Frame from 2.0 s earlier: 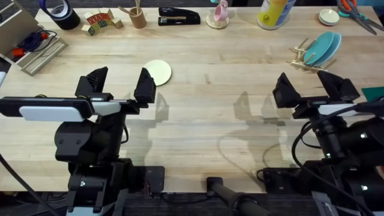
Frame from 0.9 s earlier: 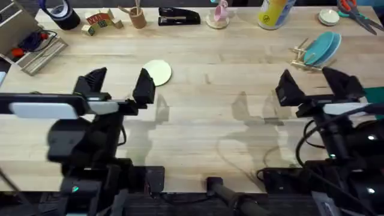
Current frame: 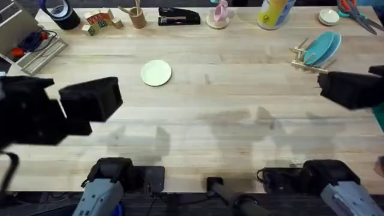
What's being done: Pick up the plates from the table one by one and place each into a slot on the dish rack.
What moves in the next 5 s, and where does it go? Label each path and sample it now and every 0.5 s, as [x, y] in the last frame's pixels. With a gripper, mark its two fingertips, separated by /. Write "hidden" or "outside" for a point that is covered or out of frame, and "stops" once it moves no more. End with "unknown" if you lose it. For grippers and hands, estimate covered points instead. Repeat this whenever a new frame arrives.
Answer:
robot's left gripper: [52, 78]/[107, 78] [81, 71]/[125, 70] [90, 56]/[131, 56] [100, 54]/[124, 53] [124, 51]/[124, 51] [132, 54]/[132, 54] [141, 58]/[141, 58] [146, 63]/[146, 63] [147, 65]/[147, 65] [144, 64]/[144, 64] [150, 70]/[150, 70]
robot's right gripper: [325, 74]/[372, 69] [316, 59]/[358, 54] [307, 56]/[346, 51] stops

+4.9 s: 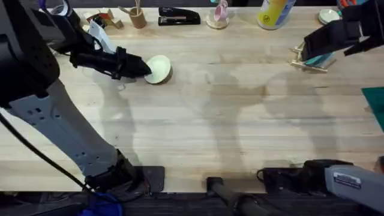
robot's right gripper: [307, 57]/[346, 51] [307, 57]/[346, 51] [307, 57]/[346, 51] [302, 48]/[341, 49] [233, 25]/[260, 36] [191, 42]/[215, 51] [167, 57]/[189, 66] [148, 59]/[171, 67] [146, 60]/[168, 69] [147, 60]/[167, 70] [159, 66]/[160, 66]

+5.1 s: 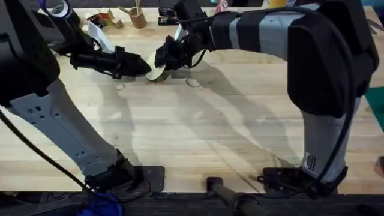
pale yellow plate: [157, 65] [157, 67] [166, 65] [188, 59] [224, 47] [271, 40] [275, 36] [292, 41] [312, 50] [344, 44] [376, 38]
robot's left gripper: [149, 68]/[149, 68] [150, 70]/[150, 70] [139, 64]/[139, 64] [126, 62]/[126, 62] [114, 62]/[114, 62] [113, 67]/[113, 67] [96, 66]/[130, 67] stops
robot's right gripper: [159, 66]/[160, 66] [160, 68]/[160, 68] [169, 66]/[169, 66] [192, 58]/[192, 58] [228, 45]/[228, 45] [274, 36]/[275, 35] [279, 33]/[279, 33] [297, 37]/[297, 37] [320, 46]/[320, 46] [347, 56]/[347, 56] outside

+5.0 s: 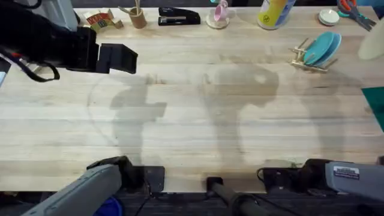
pale yellow plate: [376, 38] [383, 48] [383, 50] hidden hidden [383, 36] [378, 27] [365, 27] [352, 31] [339, 34] [328, 38]
robot's left gripper: [97, 66]/[131, 67] [97, 66]/[131, 67] [98, 73]/[132, 74] stops
robot's right gripper: outside outside outside outside outside outside outside [378, 25]/[378, 25] [360, 21]/[360, 21] [346, 27]/[346, 27] [330, 37]/[330, 37]

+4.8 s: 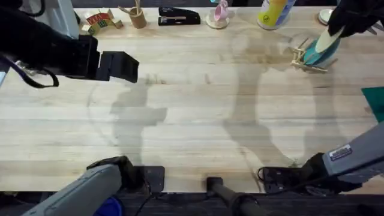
pale yellow plate: [331, 37] [324, 40] [318, 43] [313, 46] stops
robot's right gripper: [337, 34]/[337, 34] [323, 42]/[323, 42] [320, 41]/[321, 41] [318, 43]/[318, 43] [316, 43]/[319, 44] [314, 42]/[320, 44] [313, 42]/[321, 44] [327, 28]/[337, 29] [324, 21]/[363, 25] [329, 24]/[370, 27] [336, 17]/[380, 22]

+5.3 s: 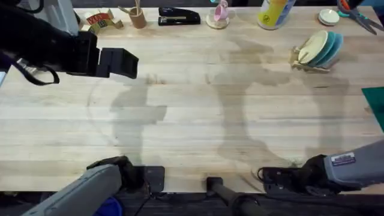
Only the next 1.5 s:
robot's right gripper: [358, 5]/outside outside outside outside

